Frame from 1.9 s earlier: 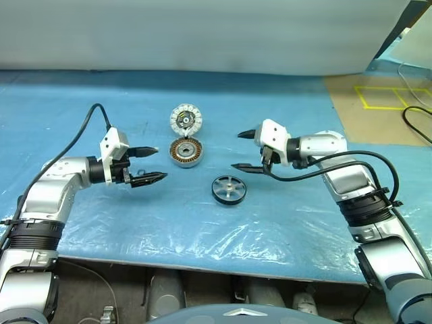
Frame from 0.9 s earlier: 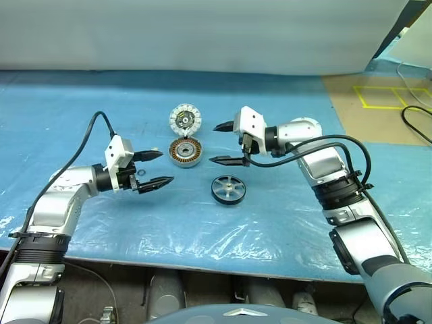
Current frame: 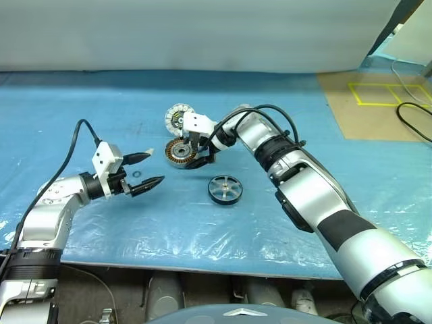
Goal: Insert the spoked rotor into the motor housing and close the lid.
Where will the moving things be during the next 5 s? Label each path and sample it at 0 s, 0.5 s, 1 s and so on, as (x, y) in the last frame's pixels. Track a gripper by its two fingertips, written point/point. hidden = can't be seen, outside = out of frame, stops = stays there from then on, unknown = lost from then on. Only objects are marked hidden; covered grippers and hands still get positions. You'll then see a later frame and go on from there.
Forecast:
motor housing with copper coils: (181, 153) (181, 153) (181, 153) (183, 155) (180, 166) (183, 186) (184, 197) (181, 200) (175, 204) (180, 202) (180, 202)
round lid with circuit board: (180, 120) (180, 120) (180, 120) (173, 121) (171, 130) (176, 149) (179, 160) (177, 162) hidden (181, 162) (181, 162)
left gripper: (151, 155)/(165, 177) (149, 159)/(164, 181) (150, 159)/(166, 180) (153, 158)/(169, 178) (152, 155)/(168, 176) (151, 158)/(168, 179) (151, 163)/(167, 184) (152, 165)/(165, 186) (148, 156)/(169, 176) (154, 160)/(170, 181) (160, 168)/(173, 193)
right gripper: (181, 138)/(184, 167) (173, 148)/(178, 174) (176, 149)/(183, 174) (180, 151)/(186, 171) (176, 161)/(182, 181) (181, 182)/(186, 201) (181, 193)/(185, 213) (175, 196)/(178, 221) (163, 182)/(167, 209) (182, 150)/(180, 173) (231, 152)/(222, 171)

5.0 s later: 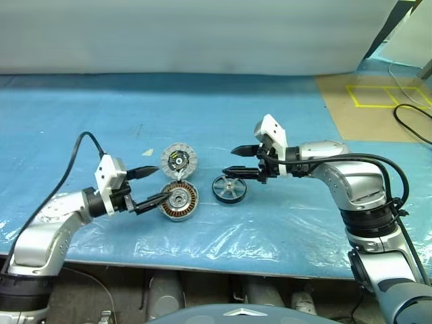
left gripper: (160, 168)/(173, 193) (121, 144)/(138, 164) (128, 158)/(147, 173) (133, 166)/(153, 177) (134, 166)/(154, 177) (138, 166)/(157, 177) (133, 166)/(152, 175) (134, 169)/(147, 176) (135, 173)/(146, 179) (137, 173)/(145, 178) (138, 172)/(143, 176)
right gripper: (231, 152)/(222, 171) (246, 160)/(234, 175) (246, 155)/(233, 169) (246, 157)/(232, 171) (240, 164)/(229, 183) (227, 175)/(224, 199) (229, 170)/(226, 192) (231, 169)/(227, 190) stops

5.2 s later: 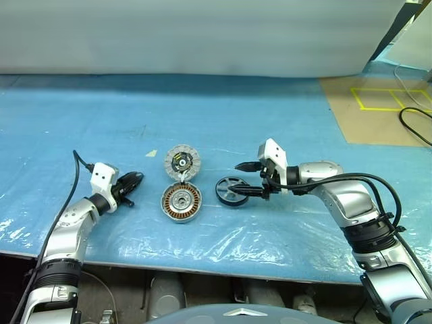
small dark ring washer: (140, 175) (155, 178) (170, 183) (182, 200) stops
left gripper: (138, 172)/(143, 176) (154, 175)/(158, 180) (170, 179)/(173, 187) (182, 196)/(184, 206) (182, 196)/(183, 207) (182, 196)/(183, 207) (183, 194)/(184, 205) (183, 193)/(185, 204) (184, 192)/(186, 202) (182, 194)/(184, 205) (179, 192)/(182, 203)
right gripper: (234, 167)/(228, 188) (234, 160)/(228, 180) (235, 168)/(232, 191) (234, 173)/(232, 198) (236, 174)/(233, 197) (238, 174)/(234, 197) stops

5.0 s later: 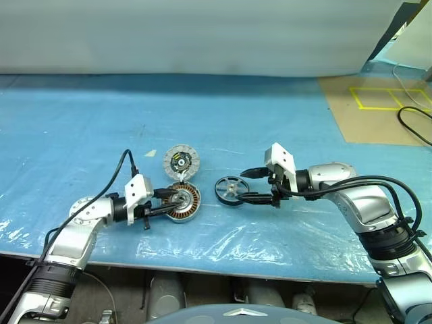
left gripper: (179, 192)/(182, 203) (174, 185)/(178, 197) (164, 187)/(169, 198) (162, 199)/(166, 211) (160, 199)/(165, 211) (160, 199)/(165, 211) (161, 199)/(166, 211) stops
right gripper: (240, 174)/(236, 197) (235, 171)/(231, 192) (204, 176)/(204, 187) (186, 185)/(187, 190) (181, 185)/(182, 189) (184, 187)/(185, 191) (183, 190)/(185, 194) (182, 191)/(183, 194) (175, 182)/(176, 186) (173, 199)/(175, 203) (177, 199)/(179, 203)

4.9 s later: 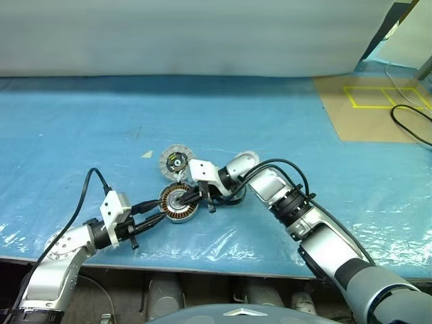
left gripper: (163, 201)/(168, 213) (164, 200)/(170, 212) (165, 201)/(171, 213) (166, 200)/(172, 212) (166, 200)/(172, 211) (166, 199)/(172, 211) (164, 201)/(170, 213) (162, 203)/(168, 215) (164, 202)/(170, 214) (165, 202)/(171, 214) (177, 199)/(180, 212)
right gripper: (178, 200)/(180, 203) (173, 196)/(175, 200) (169, 188)/(171, 191) (170, 185)/(171, 188) (172, 186)/(174, 190) (172, 178)/(174, 181) (172, 188)/(174, 191) (172, 198)/(174, 201) (166, 180)/(168, 184) (171, 182)/(173, 185) (215, 177)/(223, 194)

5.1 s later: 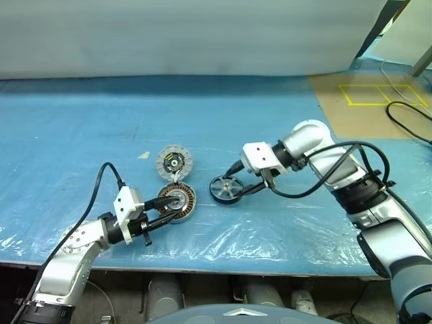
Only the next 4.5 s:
spoked rotor with black rim: (228, 190) (229, 190) (230, 190) (231, 190) (225, 189) (218, 188) (200, 189) (186, 190) (179, 192) (180, 196)
left gripper: (180, 198)/(182, 211) (181, 200)/(184, 213) (184, 203)/(187, 216) (186, 205)/(190, 218) (180, 201)/(183, 213) (171, 195)/(175, 207) (159, 196)/(165, 208) (152, 206)/(159, 218) stops
right gripper: (225, 175)/(236, 196) (220, 173)/(230, 194) (224, 177)/(231, 195) (227, 181)/(231, 196) (222, 181)/(227, 196) (216, 179)/(223, 193) (198, 178)/(206, 193) (185, 179)/(192, 193) (177, 181)/(184, 195) (178, 184)/(186, 198)

